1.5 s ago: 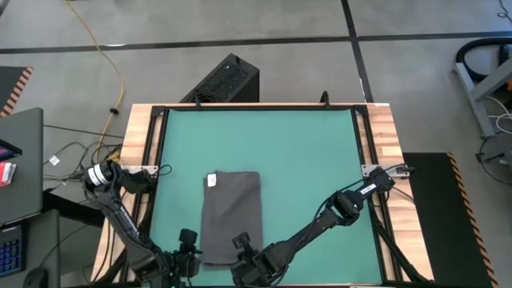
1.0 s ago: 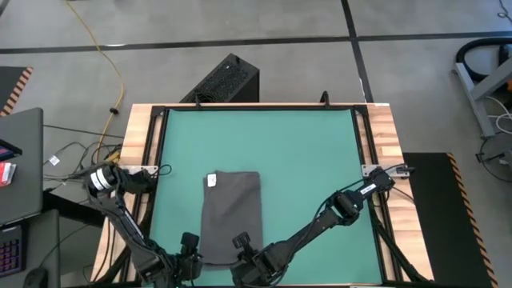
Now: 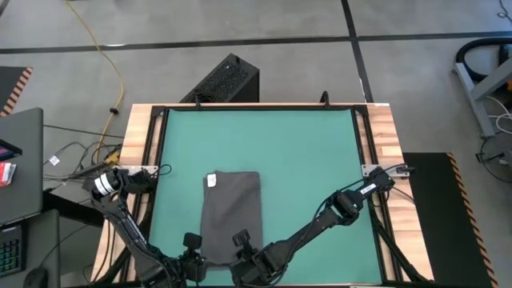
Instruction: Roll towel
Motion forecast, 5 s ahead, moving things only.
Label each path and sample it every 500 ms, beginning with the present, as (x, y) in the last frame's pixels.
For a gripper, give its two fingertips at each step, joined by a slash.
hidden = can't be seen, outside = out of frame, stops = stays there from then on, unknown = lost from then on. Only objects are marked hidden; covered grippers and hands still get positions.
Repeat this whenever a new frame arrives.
robot's left gripper: (207, 261)/(206, 261) (210, 266)/(210, 266) (210, 269)/(210, 269) (210, 267)/(210, 267) (207, 268)/(207, 268) (209, 269)/(209, 269) (212, 271)/(212, 271) (213, 269)/(213, 269) (214, 269)/(214, 269) (214, 269)/(214, 269) (207, 276)/(207, 276)
robot's right gripper: (237, 257)/(237, 256) (239, 252)/(239, 252) (241, 252)/(241, 251) (250, 266)/(249, 265) (251, 266)/(249, 262) (264, 272)/(260, 262) (262, 272)/(261, 262) (254, 271)/(254, 263) (254, 270)/(255, 259) (258, 265)/(259, 256) (262, 266)/(262, 264)

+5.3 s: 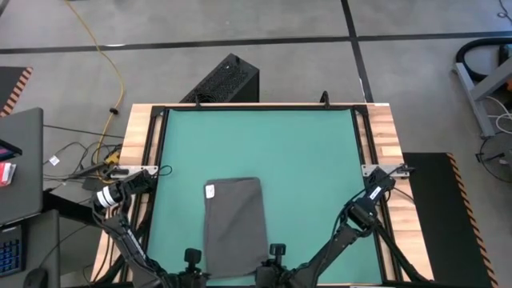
gray towel: (234, 228) (235, 229) (235, 230) (235, 230) (235, 230) (236, 228) (242, 223) (250, 216) stops
robot's left gripper: (211, 278)/(211, 278) (215, 281)/(213, 286) (214, 286)/outside (218, 281)/(217, 286) (218, 278)/(216, 285) (215, 269)/(214, 274) (217, 260)/(217, 260) (223, 249)/(223, 249) (234, 251)/(234, 251) (239, 246)/(239, 246) (241, 245)/(241, 245)
robot's right gripper: (261, 265)/(261, 262) (263, 263)/(263, 261) (263, 263)/(263, 261) (262, 265)/(263, 263) (262, 266)/(262, 263) (262, 266)/(262, 264) (262, 269)/(262, 267) (266, 266)/(266, 260) (267, 276)/(267, 263) (266, 271)/(267, 258) (269, 263)/(271, 250)

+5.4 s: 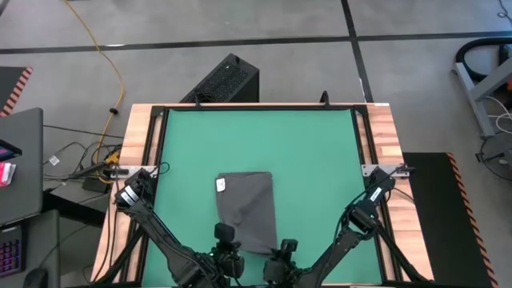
gray towel: (247, 214) (251, 227) (256, 220) (239, 169) (241, 138) (256, 167) (262, 193) (260, 215) (259, 228) stops
robot's left gripper: (241, 246)/(241, 246) (239, 251)/(239, 251) (223, 203)/(223, 203) (219, 151)/(219, 151) (222, 98)/(222, 98) (232, 156)/(232, 156) (241, 239)/(241, 239) (234, 254)/(234, 254) (233, 262)/(233, 262) (233, 265)/(233, 265) (238, 258)/(238, 258)
robot's right gripper: (270, 256)/(272, 249) (273, 250)/(273, 249) (282, 197)/(283, 197) (271, 156)/(271, 155) (274, 91)/(275, 90) (276, 149)/(276, 149) (286, 234)/(286, 234) (284, 261)/(285, 260) (289, 276)/(289, 265) (285, 277)/(283, 264) (285, 263)/(285, 251)

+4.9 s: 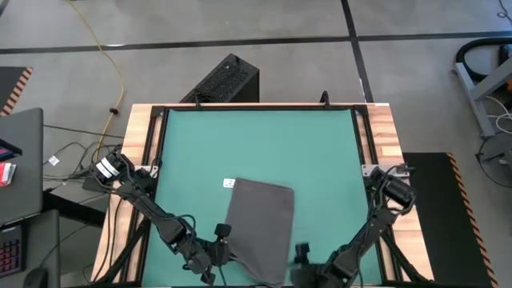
gray towel: (259, 230) (260, 230) (260, 230) (257, 210) stops
robot's left gripper: (237, 259)/(237, 259) (240, 253)/(240, 253) (241, 251)/(241, 251) (241, 224)/(241, 224) (244, 217)/(244, 217) (247, 228)/(247, 228) (246, 232)/(246, 232) (245, 235)/(245, 235) (244, 236)/(244, 236) (243, 237)/(243, 237) (238, 249)/(238, 249)
robot's right gripper: (286, 279)/(285, 265) (287, 220)/(287, 218) (284, 200)/(285, 200) (283, 184)/(283, 184) (284, 167)/(284, 166) (283, 239)/(283, 232) (286, 269)/(283, 258) (284, 265)/(282, 252) (283, 259)/(282, 247) (281, 252)/(280, 241) (280, 247)/(280, 246)

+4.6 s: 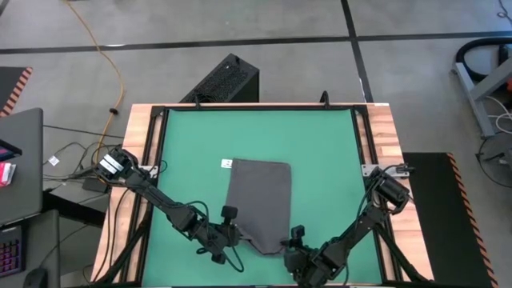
gray towel: (258, 206) (257, 206) (255, 206) (255, 204) (255, 202) (255, 192) (255, 183) (255, 187) (255, 192) stops
robot's left gripper: (243, 237)/(243, 237) (236, 250)/(236, 250) (232, 248)/(232, 248) (236, 248)/(236, 248) (238, 241)/(238, 241) (237, 230)/(237, 230) (238, 217)/(238, 217) (238, 204)/(238, 204) (241, 214)/(241, 214) (237, 229)/(237, 229) (234, 219)/(234, 219)
robot's right gripper: (280, 252)/(280, 243) (280, 247)/(280, 246) (278, 248)/(278, 248) (278, 243)/(278, 242) (279, 234)/(279, 234) (279, 222)/(279, 222) (281, 213)/(281, 212) (279, 197)/(280, 197) (281, 207)/(281, 207) (280, 226)/(280, 226) (280, 214)/(280, 213)

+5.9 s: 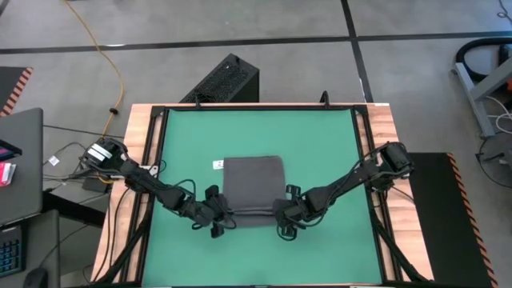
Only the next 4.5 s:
gray towel: (254, 192) (253, 194) (252, 195) (252, 195) (252, 195) (252, 196) (253, 199) stops
robot's left gripper: (234, 213)/(234, 213) (232, 214)/(232, 219) (226, 214)/(226, 222) (241, 224)/(241, 225) (239, 219)/(239, 219) (237, 221)/(237, 221) (232, 225)/(232, 225) stops
robot's right gripper: (281, 214)/(282, 213) (281, 214)/(281, 214) (282, 214)/(282, 214) (281, 214)/(281, 214) (280, 214)/(280, 211) (281, 207)/(281, 201) (274, 220)/(273, 216) (270, 227)/(269, 224) (277, 232)/(277, 228) (284, 257)/(279, 246)

